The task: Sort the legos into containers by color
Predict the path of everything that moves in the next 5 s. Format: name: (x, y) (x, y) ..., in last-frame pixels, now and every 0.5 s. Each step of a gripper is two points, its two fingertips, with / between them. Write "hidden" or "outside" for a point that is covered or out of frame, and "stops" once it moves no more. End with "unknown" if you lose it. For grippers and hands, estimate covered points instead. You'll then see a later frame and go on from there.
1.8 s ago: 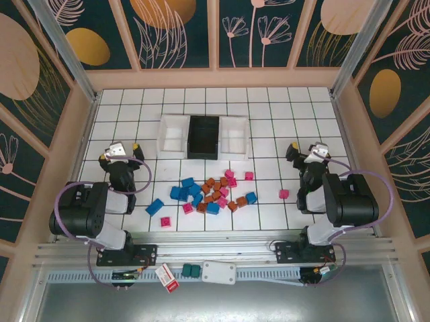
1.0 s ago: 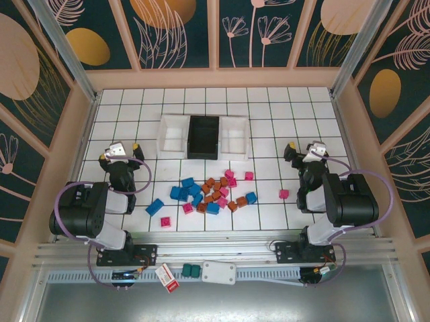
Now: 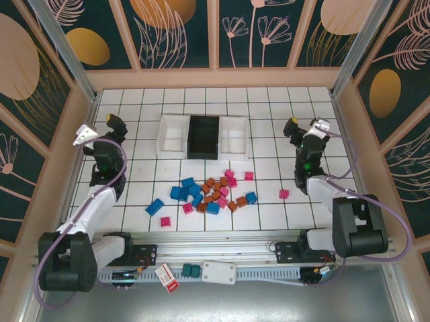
pink lego brick: (284, 194) (284, 194) (284, 194) (282, 196) (281, 198) hidden hidden hidden (228, 132) stops
robot's left gripper: (92, 136)/(109, 117) (113, 140)/(124, 124) (131, 162)/(142, 149) (133, 163)/(144, 150) (135, 164)/(146, 151) (137, 165)/(148, 152) (136, 164)/(147, 151) (136, 168)/(147, 157) (144, 182)/(157, 172) (144, 191)/(159, 179) (144, 191)/(160, 179)
robot's right gripper: (296, 120)/(318, 129) (275, 141)/(291, 152) (273, 169)/(289, 177) (268, 184)/(284, 189) (272, 190)/(288, 196) (271, 195)/(280, 197) (251, 166)/(256, 166) (233, 134)/(239, 134) (234, 137)/(247, 139) (242, 166)/(256, 169) (242, 173)/(250, 174)

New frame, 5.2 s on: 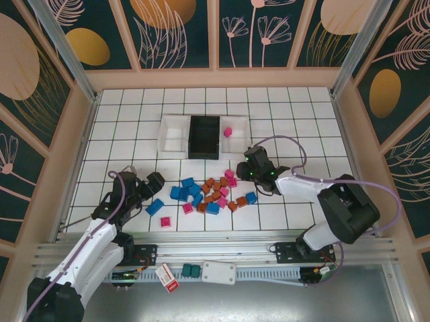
blue lego brick: (175, 193) (175, 193) (175, 193) (175, 193) hidden hidden hidden hidden (173, 140) stops
robot's left gripper: (143, 190)/(159, 178) (142, 186)/(158, 173) (142, 191)/(159, 179) (161, 188)/(179, 183) (165, 190)/(180, 188) (163, 190)/(177, 189) (167, 184)/(173, 182) (161, 131)/(167, 129) (166, 127)/(180, 121) (162, 148)/(182, 140) (155, 168)/(174, 159)
robot's right gripper: (241, 169)/(247, 170) (227, 131)/(234, 132) (228, 129)/(241, 132) (231, 135)/(244, 138) (234, 136)/(246, 139) (235, 134)/(247, 137) (235, 133)/(248, 136) (236, 140)/(249, 144) (240, 154)/(253, 157) (245, 185)/(258, 188) (243, 198)/(255, 199)

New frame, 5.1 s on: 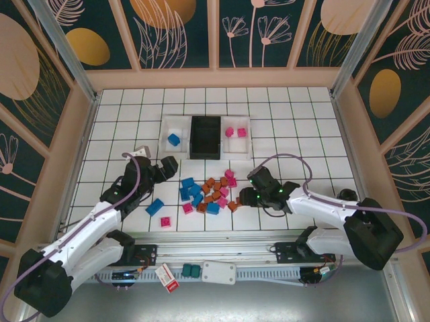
blue lego brick: hidden hidden hidden (170, 139) (171, 146) (171, 146) (171, 146) (171, 146) hidden (172, 148) hidden
long blue lego brick: (155, 207) (155, 207) (155, 207) (155, 207) hidden hidden hidden hidden hidden hidden (181, 129)
robot's left gripper: (153, 169)/(172, 160) (143, 174)/(163, 163) (138, 188)/(157, 175) (141, 193)/(160, 180) (146, 207)/(166, 198) (152, 212)/(171, 205) (158, 210)/(165, 208) (165, 167)/(172, 165) (167, 133)/(173, 132) (165, 126)/(185, 119) (162, 162)/(183, 156)
robot's right gripper: (243, 198)/(254, 198) (230, 171)/(237, 170) (174, 131)/(180, 130) (166, 128)/(177, 126) (191, 142)/(203, 140) (202, 146)/(214, 145) (205, 144)/(216, 144) (209, 143)/(221, 143) (217, 149)/(229, 149) (227, 164)/(240, 165) (237, 186)/(249, 186)

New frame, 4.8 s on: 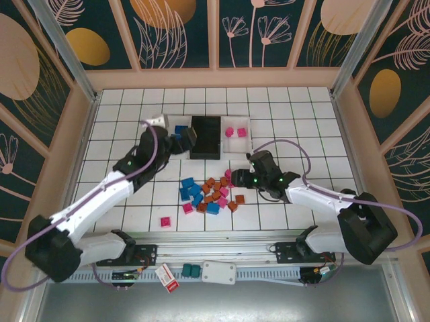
orange lego brick: (240, 199) hidden (251, 196) hidden hidden (204, 136) (204, 131) (204, 131) (204, 131) hidden hidden
robot's left gripper: (167, 137)/(190, 131) (158, 174)/(178, 167) (158, 175)/(178, 168) (155, 175)/(176, 168) (150, 180)/(170, 171) (149, 187)/(170, 178) (150, 189)/(171, 180) (153, 190)/(173, 181) (153, 190)/(174, 182) (151, 191)/(172, 183) (152, 194)/(171, 187)
robot's right gripper: (234, 177)/(246, 178) (234, 197)/(246, 196) (245, 191)/(258, 192) (249, 193)/(256, 193) (205, 142)/(211, 142) (196, 127)/(209, 127) (213, 164)/(227, 161) (225, 210)/(237, 205) (226, 204)/(230, 202) (200, 142)/(204, 141) (193, 136)/(206, 135)

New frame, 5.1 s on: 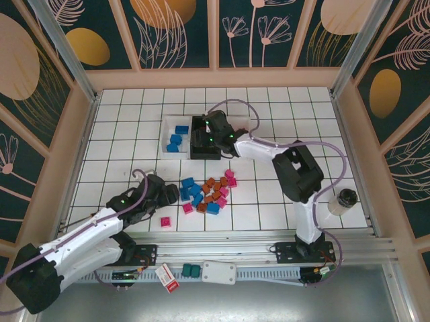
pink lego brick: (165, 221) hidden hidden hidden hidden (234, 142) stops
robot's left gripper: (154, 197)/(174, 191) (161, 219)/(176, 216) (164, 220)/(170, 219) (210, 149)/(216, 149) (227, 126)/(235, 126) (220, 118)/(242, 116) (185, 161)/(207, 159) (168, 173)/(190, 169) (167, 174)/(189, 169) (165, 178)/(186, 173) (163, 185)/(184, 180)
robot's right gripper: (195, 137)/(208, 136) (207, 148)/(220, 147) (216, 147)/(230, 147) (240, 150)/(253, 153) (243, 158)/(257, 160) (231, 179)/(245, 179) (225, 170)/(236, 169) (225, 170)/(235, 170) (223, 172)/(233, 172) (230, 162)/(235, 162) (228, 134)/(236, 135)

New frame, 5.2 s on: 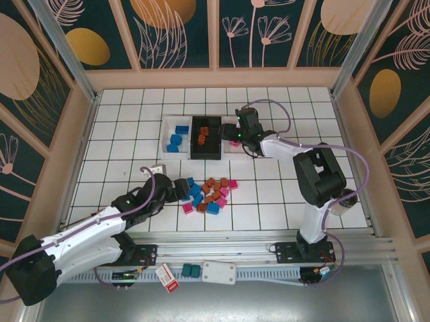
blue lego brick: (185, 194) hidden hidden hidden hidden hidden (183, 138) stops
robot's left gripper: (164, 188)/(183, 183) (172, 196)/(185, 194) (163, 199)/(172, 196) (164, 195)/(178, 192) (164, 194)/(170, 193) (167, 132)/(173, 130) (169, 131)/(183, 126) (165, 163)/(186, 157) (158, 179)/(178, 172) stops
robot's right gripper: (223, 131)/(238, 132) (223, 135)/(238, 136) (224, 135)/(239, 135) (226, 137)/(241, 138) (226, 137)/(241, 137) (226, 147)/(240, 147) (228, 158)/(242, 158) (227, 174)/(240, 173) (228, 184)/(239, 183) (230, 185)/(240, 183) (235, 164)/(242, 163)

